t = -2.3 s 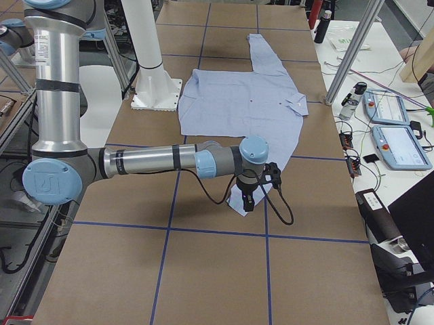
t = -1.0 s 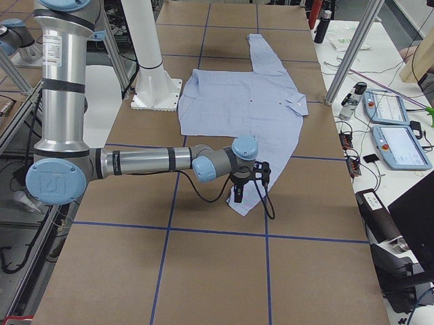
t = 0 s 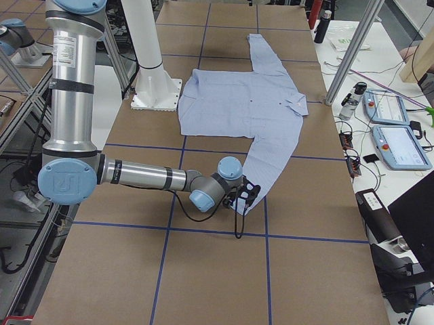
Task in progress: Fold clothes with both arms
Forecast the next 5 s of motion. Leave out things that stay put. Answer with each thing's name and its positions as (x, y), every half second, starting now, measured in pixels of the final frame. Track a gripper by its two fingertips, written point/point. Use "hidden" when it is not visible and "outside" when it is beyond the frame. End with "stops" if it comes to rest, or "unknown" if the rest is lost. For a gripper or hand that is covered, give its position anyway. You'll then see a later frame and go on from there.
light blue long-sleeved shirt: (247, 112) (247, 112) (247, 112) (247, 112) (247, 112) (247, 111) (246, 108) (245, 106) (244, 104) stops
robot's right gripper: (240, 190)/(231, 204) (239, 192)/(230, 206) (237, 193)/(228, 207) (235, 195)/(227, 207) (232, 200)/(230, 202) (233, 186)/(233, 186) (254, 148)/(254, 148) (267, 106)/(267, 106) (269, 87)/(269, 87) (269, 77)/(269, 77) (268, 72)/(268, 72)

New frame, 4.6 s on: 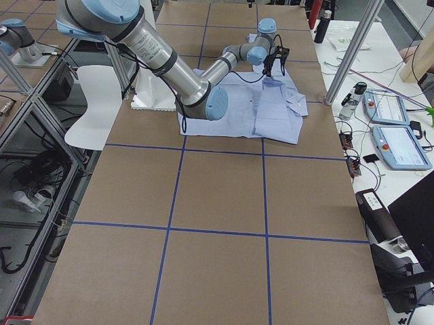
robot's left gripper: (253, 3)/(251, 8) (253, 3)/(251, 8) (254, 4)/(251, 9) (258, 11)/(255, 16) (263, 18)/(262, 23) (258, 24)/(259, 28) (254, 30)/(255, 34) (253, 33)/(254, 36) (253, 34)/(253, 37) stops
robot's right gripper: (269, 76)/(269, 76) (267, 72)/(267, 72) (265, 69)/(263, 73) (266, 60)/(260, 71) (267, 74)/(260, 87) (266, 83)/(259, 96) (264, 88)/(257, 101) (264, 91)/(256, 104) stops

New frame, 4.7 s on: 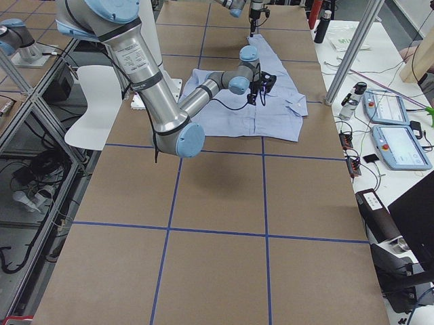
robot's left gripper: (251, 37)/(252, 38) (254, 37)/(254, 37) (267, 36)/(267, 36) (271, 40)/(271, 40) (266, 57)/(266, 57) (270, 67)/(270, 67) (263, 77)/(264, 77) (257, 84)/(257, 84) (251, 85)/(258, 84) (246, 76)/(254, 75) (243, 61)/(248, 60)
robot's right gripper: (262, 92)/(255, 105) (263, 92)/(255, 105) (264, 99)/(257, 112) (268, 107)/(262, 121) (267, 118)/(262, 133) (264, 125)/(258, 140) (263, 126)/(258, 141) (263, 126)/(257, 141) (260, 124)/(254, 140) (248, 112)/(240, 126) (222, 105)/(213, 117)

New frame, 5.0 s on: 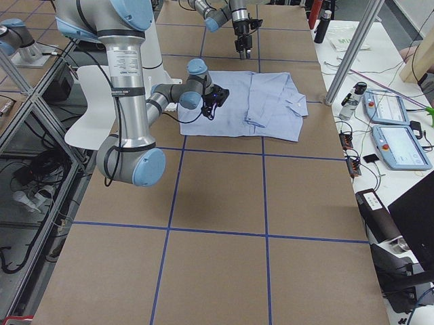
robot's left gripper: (243, 61)/(248, 60) (243, 51)/(248, 49) (244, 46)/(249, 43) (243, 45)/(248, 41) (243, 45)/(248, 42) (242, 47)/(248, 43) (243, 47)/(248, 44) (243, 47)/(248, 44) (243, 47)/(248, 44) (243, 47)/(248, 44) (234, 51)/(239, 50)
robot's right gripper: (221, 105)/(212, 118) (199, 110)/(189, 121) (189, 122)/(179, 133) (188, 127)/(179, 138) (186, 126)/(177, 137) (183, 129)/(177, 136) (182, 131)/(179, 135) (183, 129)/(178, 136) (182, 130)/(178, 135) (181, 132)/(181, 132) (182, 126)/(182, 126)

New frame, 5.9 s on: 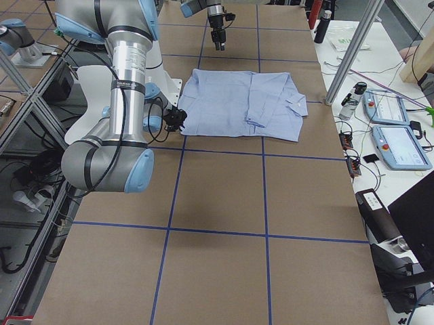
robot's left gripper: (219, 51)/(223, 52) (218, 50)/(222, 50) (218, 50)/(222, 50) (217, 50)/(222, 50) (217, 49)/(222, 49) (217, 49)/(222, 49) (217, 49)/(222, 49) (217, 49)/(222, 49) (217, 49)/(221, 49) (209, 55)/(213, 57) (198, 65)/(202, 68)

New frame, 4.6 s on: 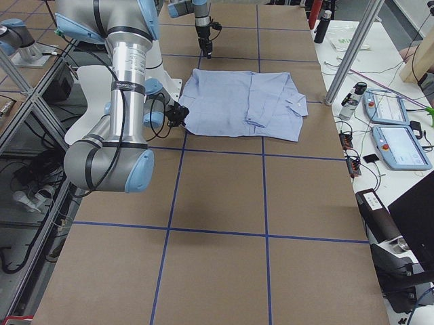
light blue long-sleeved shirt: (242, 105) (242, 105) (242, 105) (242, 105) (242, 105) (242, 105) (242, 105) (244, 104) (246, 102) (254, 104) (261, 106)
robot's left gripper: (207, 57)/(211, 59) (197, 66)/(201, 69) (193, 69)/(196, 71) (192, 70)/(195, 73) (193, 70)/(196, 72) (194, 70)/(196, 72) (196, 71)/(196, 71) (198, 66)/(199, 66) (215, 55)/(215, 56) (240, 56)/(240, 56) (262, 53)/(262, 53)
robot's right gripper: (185, 125)/(185, 126) (185, 125)/(185, 126) (185, 125)/(185, 125) (185, 125)/(185, 125) (185, 125)/(185, 125) (185, 125)/(185, 125) (185, 125)/(185, 126) (186, 125)/(186, 125) (198, 121)/(197, 121) (224, 111)/(224, 111) (254, 110)/(254, 111)

